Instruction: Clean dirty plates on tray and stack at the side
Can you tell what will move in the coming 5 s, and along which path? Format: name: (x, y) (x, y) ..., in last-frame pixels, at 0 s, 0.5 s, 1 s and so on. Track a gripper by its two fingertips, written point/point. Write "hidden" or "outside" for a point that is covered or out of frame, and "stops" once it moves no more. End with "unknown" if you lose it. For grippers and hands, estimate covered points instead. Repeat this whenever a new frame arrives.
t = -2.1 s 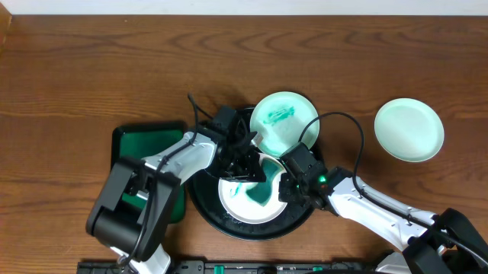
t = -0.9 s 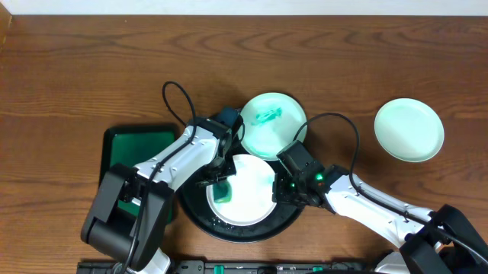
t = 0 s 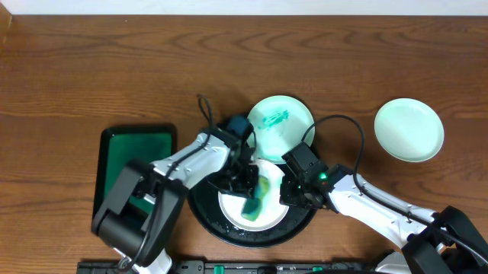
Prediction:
green and yellow sponge: (256, 198) (254, 191) (242, 180) (240, 188) (244, 197) (267, 207) (254, 184) (238, 183) (249, 191) (259, 198) (251, 194)
stained mint green plate: (281, 129) (280, 129) (280, 129) (273, 129) (268, 129) (266, 129) (265, 128) (258, 126) stops
robot's left gripper: (252, 197)/(253, 197) (257, 199)/(258, 198) (232, 177)/(233, 177) (218, 183)/(219, 183) (248, 198)/(249, 199) (267, 206)/(269, 206) (248, 177)/(249, 177) (221, 178)/(222, 178) (217, 182)/(219, 182) (255, 194)/(256, 194) (248, 193)/(249, 193)

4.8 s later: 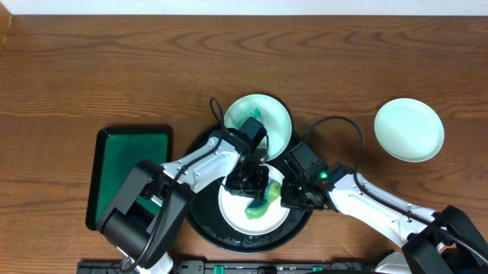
green and yellow sponge: (262, 200) (233, 185) (240, 170) (252, 167) (257, 167) hidden hidden (169, 193) (169, 195) (165, 189) (146, 191)
white plate: (254, 199) (251, 196) (252, 185) (255, 184) (256, 184) (255, 186) (250, 189) (240, 184) (251, 181) (279, 164) (295, 142)
stained mint green plate: (258, 128) (256, 126) (272, 119) (275, 118) stops
round black tray: (250, 186) (246, 183) (251, 170) (252, 169) stops
robot's left gripper: (260, 197)/(261, 197) (228, 179)/(229, 179) (237, 160)/(238, 161) (247, 155)/(248, 156) (258, 153)/(259, 153) (242, 152)/(243, 152) (181, 160)/(183, 160) (160, 181)/(162, 181) (159, 182)/(161, 182) (156, 174)/(158, 173) (134, 179)/(135, 178)
robot's right gripper: (288, 200)/(288, 200) (286, 198)/(286, 198) (286, 196)/(286, 196) (287, 196)/(287, 196) (287, 196)/(287, 196) (287, 195)/(287, 195) (284, 191)/(284, 191) (273, 176)/(273, 176) (280, 169)/(280, 169) (310, 145)/(310, 145) (331, 128)/(331, 128)

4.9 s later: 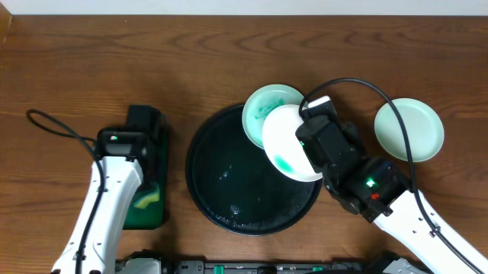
white plate: (296, 143) (294, 139) (289, 144) (284, 149) (284, 149) (275, 152) (310, 141) (357, 127) (403, 112) (425, 125) (409, 129)
robot's right gripper: (329, 129)/(329, 129) (318, 130)/(318, 130) (294, 133)/(294, 133) (285, 138)/(285, 138) (285, 137)/(285, 137) (273, 149)/(273, 149) (275, 127)/(275, 127) (283, 133)/(283, 133) (432, 128)/(432, 128) (454, 147)/(454, 147) (430, 132)/(447, 158)

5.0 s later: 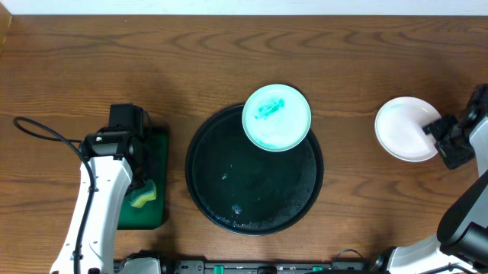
green and yellow sponge: (143, 191) (143, 191) (143, 191) (143, 191) (143, 191) (143, 191) (143, 190) (143, 190) (143, 190) (170, 173) (233, 164)
stained mint green plate: (277, 118) (277, 118) (277, 118) (277, 118) (277, 118) (277, 118) (276, 117) (274, 119) (269, 140) (272, 183) (250, 174)
round black tray: (255, 169) (255, 169) (255, 169) (255, 169) (255, 169) (255, 169) (255, 169) (255, 170) (255, 170) (254, 170) (237, 161)
robot's left gripper: (133, 178)/(134, 177) (133, 178)/(134, 177) (133, 178)/(134, 177) (133, 178)/(135, 177) (133, 178)/(135, 177) (134, 178)/(135, 177) (135, 178)/(136, 177) (135, 178)/(136, 177) (135, 178)/(136, 177) (169, 165)/(170, 165) (232, 159)/(233, 158)
robot's right gripper: (430, 132)/(447, 158) (409, 104)/(434, 133) (348, 96)/(380, 109) (325, 135)/(352, 151) (307, 126)/(326, 145) (297, 126)/(310, 143) (299, 133)/(306, 144) (298, 134)/(298, 134) (298, 158)/(298, 158) (304, 179)/(304, 179) (281, 172)/(281, 172)

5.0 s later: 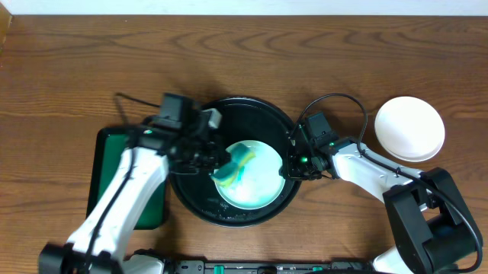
green and yellow sponge: (233, 164) (254, 168) (230, 168) (235, 172) (230, 172) (224, 173) (237, 168) (254, 163) (251, 165) (246, 167) (246, 169)
robot's left gripper: (232, 159)/(233, 158) (248, 164)/(249, 164) (219, 162)/(220, 162) (230, 171)/(231, 170) (262, 182)/(263, 182) (214, 169)/(216, 169) (238, 161)/(239, 161) (255, 154)/(256, 155) (229, 149)/(230, 149) (214, 138)/(215, 138) (218, 149)/(232, 151)
robot's right gripper: (281, 172)/(281, 172) (281, 176)/(281, 176) (280, 177)/(280, 177) (280, 179)/(280, 179) (282, 179)/(282, 179) (279, 181)/(279, 181) (283, 182)/(283, 182) (283, 182)/(283, 182) (282, 179)/(282, 179) (283, 182)/(283, 182) (282, 184)/(285, 184)

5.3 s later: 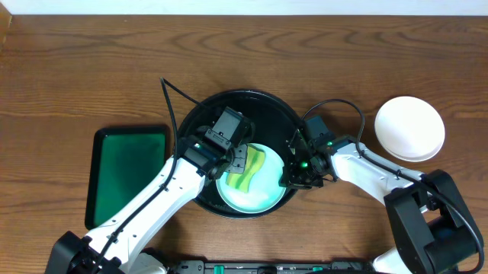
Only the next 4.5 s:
green and yellow sponge: (246, 169) (246, 169) (246, 169) (246, 168) (246, 168) (246, 174) (246, 176) (246, 177) (246, 178) (229, 173)
robot's left gripper: (225, 153)/(238, 155) (236, 173)/(247, 175) (236, 174)/(247, 176) (239, 174)/(243, 174) (232, 171)/(233, 171) (225, 161)/(226, 161) (232, 165)/(256, 169) (243, 175)/(253, 177) (244, 173)/(246, 174) (225, 169)/(226, 169)

